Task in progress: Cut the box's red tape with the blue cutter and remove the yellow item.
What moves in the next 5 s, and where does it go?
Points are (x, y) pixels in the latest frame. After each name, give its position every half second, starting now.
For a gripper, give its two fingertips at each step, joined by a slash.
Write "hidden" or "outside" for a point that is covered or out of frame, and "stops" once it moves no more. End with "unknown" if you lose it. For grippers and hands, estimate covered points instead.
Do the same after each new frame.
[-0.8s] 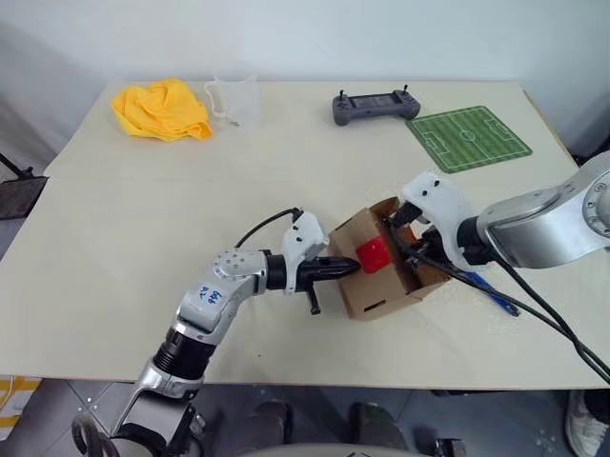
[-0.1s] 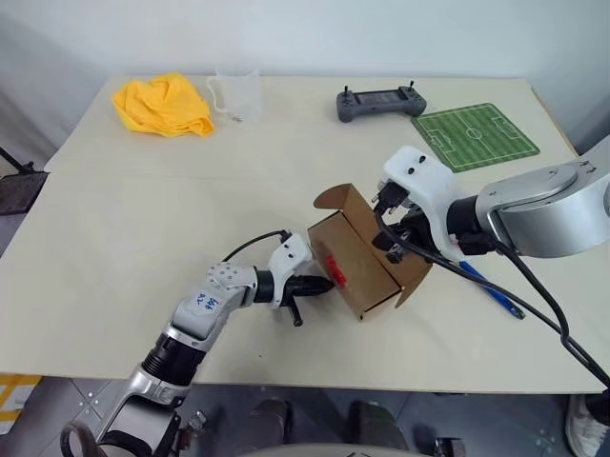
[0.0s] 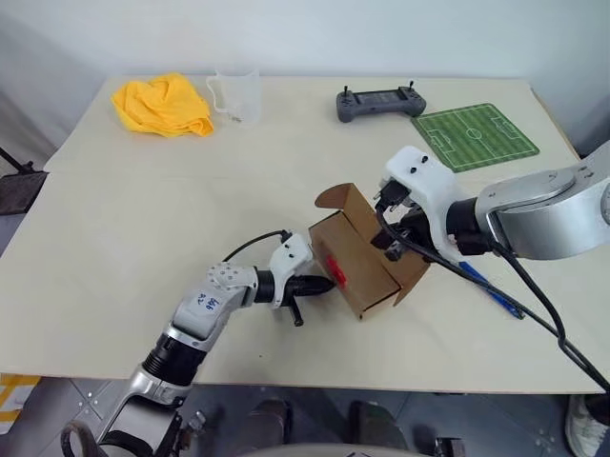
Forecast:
cardboard box with red tape: (367, 253) (385, 255) (393, 253) (376, 247) (377, 249) (372, 256) (371, 259) (371, 260) (369, 262) (366, 265) (369, 257)
left gripper: (335, 283)/(335, 286) (337, 275)/(337, 278) (336, 271)/(336, 274) (317, 269)/(317, 272) (358, 256)/(358, 259) (348, 252)/(348, 255) (333, 260)/(333, 263) (321, 272)/(321, 274) (311, 281)/(311, 283) (303, 284)/(303, 287) (259, 269)/(267, 293)
right gripper: (372, 241)/(375, 245) (401, 243)/(403, 246) (415, 238)/(417, 242) (401, 231)/(404, 235) (399, 236)/(402, 241) (401, 240)/(404, 245) (408, 242)/(411, 246) (417, 242)/(420, 247) (414, 248)/(417, 253) (404, 258)/(407, 263) (455, 203)/(436, 238)

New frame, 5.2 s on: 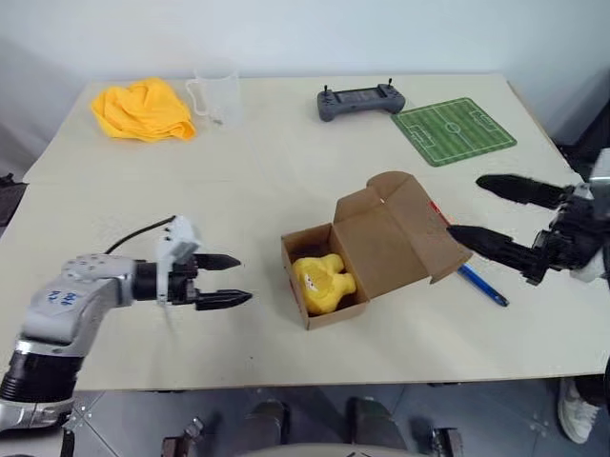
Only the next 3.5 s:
cardboard box with red tape: (371, 253) (371, 253) (371, 253) (380, 248) (391, 244) (391, 244) (396, 246) (396, 246)
yellow plush toy: (325, 283) (325, 283) (325, 283) (331, 281) (367, 249) (240, 199) (192, 254) (189, 259)
left gripper: (241, 263)/(253, 296) (192, 275)/(196, 322) (336, 261)/(335, 310) (334, 269)/(336, 293) (362, 235)/(367, 252) (234, 193)/(240, 203) (168, 246)/(189, 265) (121, 265)/(139, 292)
right gripper: (476, 181)/(447, 228) (409, 255)/(414, 331) (417, 257)/(418, 329) (423, 268)/(415, 337) (428, 257)/(413, 323) (383, 241)/(369, 308) (360, 255)/(357, 319) (402, 244)/(393, 305)

